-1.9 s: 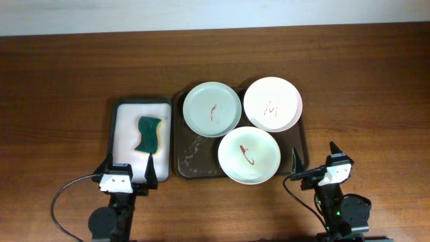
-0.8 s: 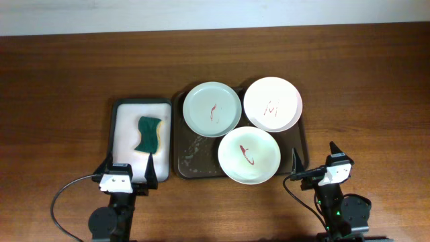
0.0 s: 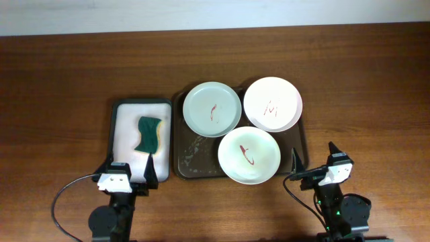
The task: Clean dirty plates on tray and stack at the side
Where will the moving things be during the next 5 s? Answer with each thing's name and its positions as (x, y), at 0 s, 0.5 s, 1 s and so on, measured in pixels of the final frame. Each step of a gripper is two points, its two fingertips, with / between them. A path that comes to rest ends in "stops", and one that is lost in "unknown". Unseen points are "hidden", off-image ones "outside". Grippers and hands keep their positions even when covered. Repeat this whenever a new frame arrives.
green and yellow sponge: (148, 135) (148, 135) (148, 135) (148, 135) (150, 136) (152, 138) (153, 139) (155, 136) (212, 136) (241, 159) (237, 158)
cream plate: (249, 155) (249, 155) (249, 155) (249, 155) (249, 155) (249, 155) (245, 157) (242, 159) (241, 160) (241, 160) (236, 157)
robot's left gripper: (114, 154)/(150, 155) (114, 150)/(150, 149) (121, 136)/(155, 134) (134, 130)/(158, 128) (149, 137)/(152, 137) (152, 139)/(152, 139) (154, 139)/(154, 139) (153, 137)/(153, 137) (211, 134)/(211, 134) (242, 155)/(242, 155) (235, 156)/(235, 156)
robot's right gripper: (294, 149)/(328, 144) (294, 146)/(327, 142) (289, 137)/(322, 134) (287, 137)/(320, 134) (287, 137)/(320, 134) (280, 141)/(301, 140) (275, 151)/(279, 151) (266, 154)/(268, 154) stops

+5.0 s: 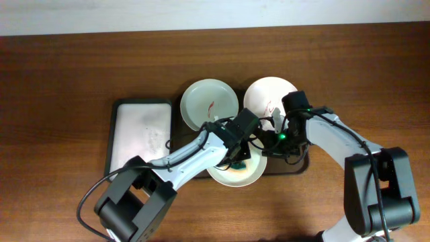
green and yellow sponge: (237, 158) (221, 157) (208, 147) (180, 136) (154, 133) (151, 127) (193, 138) (226, 149) (228, 147) (224, 139) (227, 145)
cream plate: (236, 157) (235, 158) (239, 156) (245, 148) (253, 130) (253, 136) (245, 149) (239, 157) stops
robot's left gripper: (235, 156)/(235, 156) (221, 157)/(221, 157) (203, 133)/(203, 133) (182, 132)/(182, 132) (148, 126)/(148, 126) (151, 131)/(151, 131) (205, 134)/(205, 134) (230, 147)/(230, 147) (241, 156)/(241, 156) (222, 138)/(222, 138) (231, 147)/(231, 147)
robot's right gripper: (264, 155)/(266, 155) (264, 156)/(266, 156) (267, 156)/(272, 156) (271, 150)/(271, 150) (288, 125)/(288, 125) (282, 133)/(282, 133) (270, 157)/(271, 157) (268, 160)/(269, 160) stops

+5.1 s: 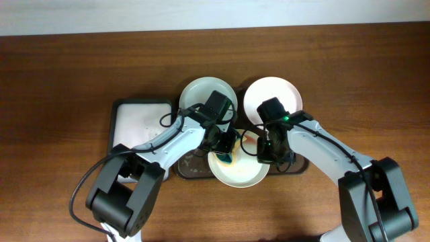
green and yellow sponge: (229, 148) (236, 160) (209, 132) (228, 141) (230, 148) (226, 143) (177, 128) (154, 141) (149, 143) (149, 143) (148, 140)
cream plate: (239, 159) (239, 161) (240, 160) (240, 160) (245, 160) (242, 164) (241, 161) (253, 148) (266, 134) (263, 114) (263, 113)
robot's left gripper: (229, 148)/(229, 148) (239, 160)/(239, 160) (208, 132)/(208, 132) (227, 139)/(227, 139) (235, 148)/(235, 148) (228, 147)/(228, 147) (194, 133)/(194, 133) (147, 143)/(149, 142) (146, 142)/(146, 142) (134, 141)/(158, 136) (145, 153)/(146, 153)
robot's right gripper: (269, 161)/(269, 161) (270, 162)/(270, 162) (268, 162)/(272, 162) (268, 162)/(271, 162) (272, 162)/(274, 162) (270, 163)/(273, 163) (268, 162)/(275, 163) (276, 152)/(276, 152) (296, 127)/(296, 127) (289, 111)/(289, 111) (290, 111)/(290, 111)

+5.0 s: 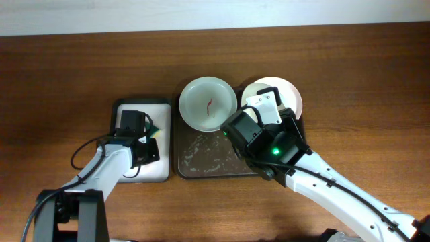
cream plate: (263, 113) (263, 113) (264, 113) (264, 114) (266, 111) (305, 109) (353, 127) (349, 122) stops
pale blue-green plate: (208, 104) (208, 104) (208, 104) (208, 104) (208, 104) (208, 104) (208, 104) (208, 104) (209, 109) (212, 130) (215, 148)
pinkish white plate: (273, 104) (273, 104) (273, 104) (273, 104) (273, 104) (273, 104) (273, 104) (273, 105) (273, 108) (272, 111) (271, 114)
robot's left gripper: (145, 153)/(146, 153) (133, 138)/(160, 131) (137, 134)/(159, 129) (140, 152)/(158, 148) (132, 146)/(162, 139) (131, 145)/(162, 139) (131, 145)/(162, 139) (131, 145)/(162, 139) (131, 146)/(162, 139) (131, 146)/(162, 139) (150, 142)/(151, 142)
robot's right gripper: (290, 111)/(290, 111) (290, 111)/(290, 111) (290, 111)/(290, 111) (290, 112)/(290, 112) (293, 109)/(294, 109) (299, 105)/(299, 105) (377, 143)/(380, 147) (258, 93)/(277, 89) (230, 95)/(238, 92) (241, 139)/(241, 139) (243, 145)/(243, 145)

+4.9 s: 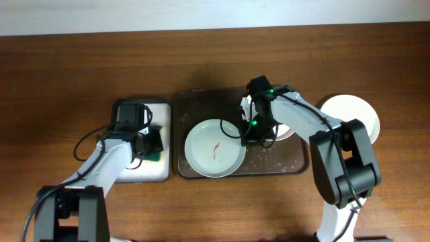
green and yellow sponge: (153, 143) (149, 132) (139, 104) (152, 111) (202, 142) (215, 147) (176, 136) (153, 140) (153, 141) (153, 145) (152, 148)
pale blue-green plate: (215, 148) (215, 148) (215, 148) (215, 148) (215, 148) (214, 147) (212, 147) (226, 134) (235, 119) (237, 109) (261, 96)
robot's left gripper: (141, 144)/(159, 140) (147, 130)/(147, 130) (131, 82)/(131, 82) (146, 131)/(146, 131) (211, 142)/(211, 142) (219, 148)/(219, 148) (180, 127)/(180, 127) (154, 138)/(154, 138) (144, 130)/(165, 127) (141, 140)/(163, 137) (152, 148)/(155, 148)
robot's right gripper: (243, 145)/(243, 145) (243, 145)/(243, 145) (243, 145)/(243, 145) (243, 145)/(243, 145) (242, 145)/(243, 145) (242, 143)/(242, 143) (239, 145)/(243, 145) (248, 143)/(248, 143) (265, 112)/(265, 112) (265, 107)/(265, 107) (293, 97)/(293, 97)

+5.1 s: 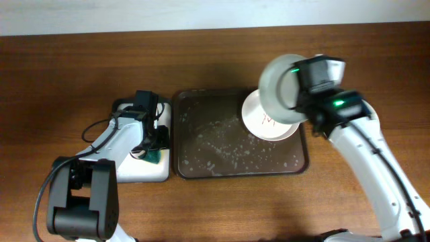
green and yellow sponge: (151, 147) (151, 147) (151, 147) (151, 148) (152, 153) (151, 153) (150, 150) (149, 149) (151, 132) (148, 103) (139, 95)
pale blue-green plate: (285, 89) (354, 109) (349, 122) stops
pinkish white plate: (271, 114) (271, 114) (272, 115) (264, 121) (243, 131) (234, 136) stops
robot's left gripper: (144, 145)/(163, 143) (143, 145)/(164, 142) (143, 145)/(165, 142) (143, 145)/(165, 142) (142, 156)/(162, 154) (141, 146)/(162, 144) (151, 139)/(152, 139) (145, 146)/(158, 145) (152, 143)/(152, 143) (138, 98)/(138, 98) (136, 98)/(136, 98)
robot's right gripper: (319, 97)/(319, 97) (384, 129)/(388, 133) (292, 126)/(307, 130) (280, 138)/(280, 138) (260, 141)/(263, 142) (260, 141)/(263, 142) (260, 141)/(263, 142) (260, 141)/(263, 142) (261, 141)/(263, 142) (261, 141)/(263, 142) (261, 137)/(262, 138)

